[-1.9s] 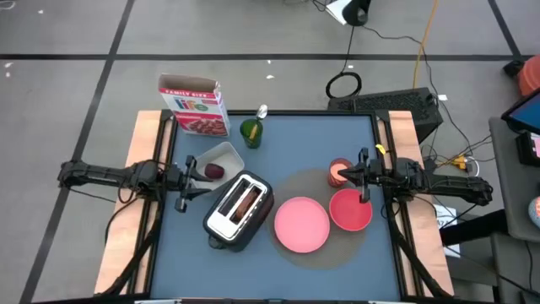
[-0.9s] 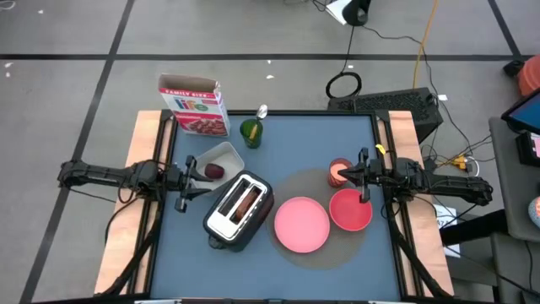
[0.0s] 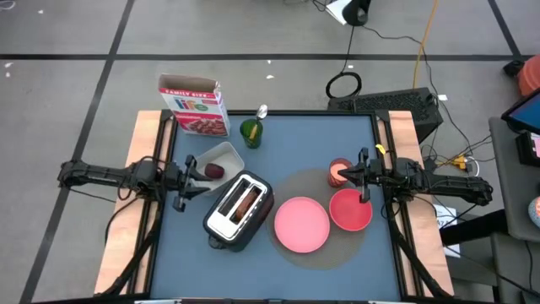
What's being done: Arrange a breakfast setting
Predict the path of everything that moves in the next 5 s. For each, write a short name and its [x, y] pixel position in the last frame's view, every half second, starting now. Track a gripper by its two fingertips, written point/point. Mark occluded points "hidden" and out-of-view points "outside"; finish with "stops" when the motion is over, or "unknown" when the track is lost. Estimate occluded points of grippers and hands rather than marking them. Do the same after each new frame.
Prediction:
robot's left gripper: [213, 181]/[211, 190] [212, 179]/[209, 188] [207, 161]/[205, 168] [205, 157]/[205, 164] [204, 156]/[203, 163] [204, 152]/[203, 160] [204, 148]/[204, 159] [205, 138]/[206, 151] [208, 117]/[213, 131] [191, 89]/[201, 102] [179, 84]/[191, 96]

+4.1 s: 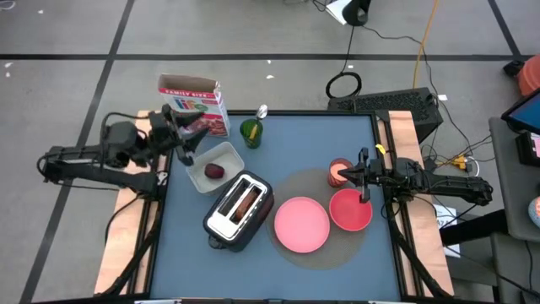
robot's left gripper: [206, 111]/[212, 124] [187, 86]/[198, 98] [179, 84]/[191, 96] [181, 90]/[190, 103] [182, 98]/[188, 111] [186, 103]/[188, 108] [186, 105]/[187, 106] [187, 105]/[187, 105] [186, 105]/[186, 105] [180, 104]/[180, 104] [172, 102]/[172, 102]

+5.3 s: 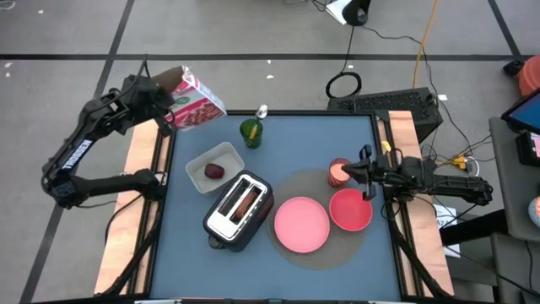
Life cereal box: [187, 99] [186, 96] [189, 92] [207, 96] [229, 112] [245, 123] [248, 129] stops
robot's left gripper: [169, 102]/[169, 102] [168, 99]/[168, 99] [169, 94]/[169, 94] [191, 97]/[191, 97] [213, 112]/[213, 112] [226, 121]/[226, 121] [229, 127]/[229, 127] stops
robot's right gripper: [341, 170]/[341, 169] [349, 166]/[349, 158] [357, 159]/[356, 145] [345, 144]/[349, 129] [321, 133]/[328, 118] [306, 137]/[310, 121] [296, 143]/[300, 127] [294, 147]/[297, 130] [292, 152]/[295, 129] [282, 153]/[285, 130] [280, 155]/[284, 133]

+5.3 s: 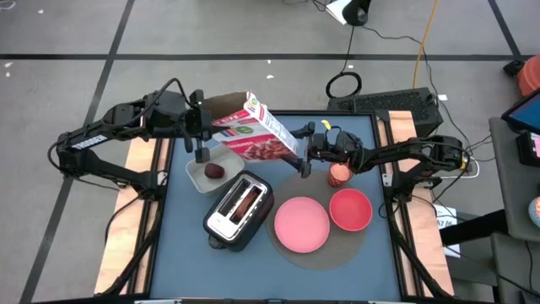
Life cereal box: [248, 127] [248, 127] [248, 127] [249, 126] [250, 126] [248, 127] [247, 127] [249, 122] [257, 107] [265, 93] [277, 84]
robot's left gripper: [230, 126]/[230, 126] [230, 125]/[230, 125] [230, 125]/[230, 125] [230, 125]/[230, 126] [232, 120]/[233, 122] [233, 113]/[235, 124] [229, 103]/[232, 116] [209, 93]/[213, 107] [182, 106]/[185, 119] [200, 124]/[203, 135] [225, 133]/[228, 143]
robot's right gripper: [280, 155]/[283, 133] [281, 156]/[283, 135] [281, 155]/[282, 139] [281, 154]/[282, 139] [281, 153]/[283, 138] [281, 153]/[283, 139] [281, 153]/[283, 139] [282, 148]/[284, 134] [285, 145]/[287, 130] [291, 134]/[295, 120] [298, 127]/[302, 113]

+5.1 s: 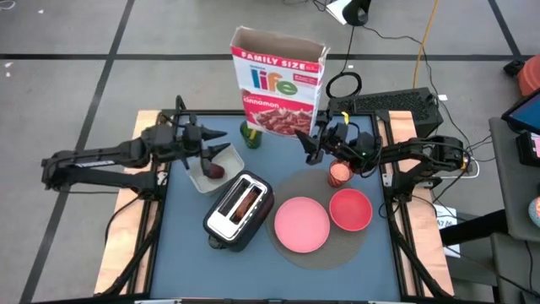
Life cereal box: [279, 82] [296, 74] [322, 64] [329, 63] [334, 62] [334, 62] [325, 64] [320, 73] [317, 76] [308, 82] [303, 85]
robot's left gripper: [228, 133]/[231, 143] [241, 134]/[244, 144] [250, 131]/[254, 143] [256, 126]/[264, 146] [259, 126]/[266, 145] [272, 127]/[276, 147] [280, 122]/[283, 142] stops
robot's right gripper: [297, 128]/[302, 113] [305, 124]/[309, 109] [322, 118]/[326, 102] [328, 116]/[332, 101] [328, 116]/[332, 101] [328, 116]/[332, 101] [325, 120]/[327, 104] [322, 125]/[323, 109] [320, 128]/[321, 112] [317, 132]/[317, 115] [315, 133]/[315, 116]

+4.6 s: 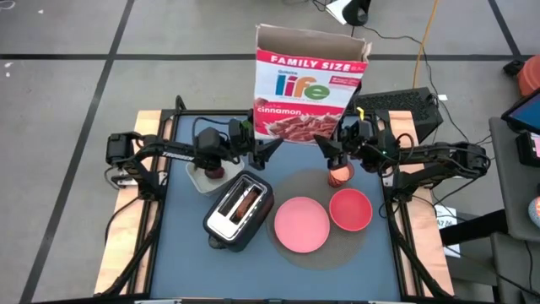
Life cereal box: [306, 84] [302, 85] [301, 86] [300, 87] [300, 88] [303, 89] [302, 89] [305, 89] [313, 94] [319, 101] [326, 109]
robot's left gripper: [281, 118]/[283, 141] [281, 118]/[283, 141] [281, 119]/[283, 140] [281, 120]/[282, 138] [281, 121]/[282, 138] [281, 121]/[283, 138] [281, 121]/[283, 138] [282, 121]/[283, 139] [285, 125]/[286, 141] [288, 131]/[287, 147] [292, 137]/[292, 152]
robot's right gripper: [317, 132]/[317, 116] [315, 133]/[315, 116] [313, 133]/[313, 117] [313, 133]/[312, 116] [312, 134]/[312, 116] [311, 136]/[311, 116] [311, 138]/[311, 114] [315, 140]/[315, 115] [329, 141]/[331, 115] [332, 143]/[333, 117] [337, 141]/[339, 114]

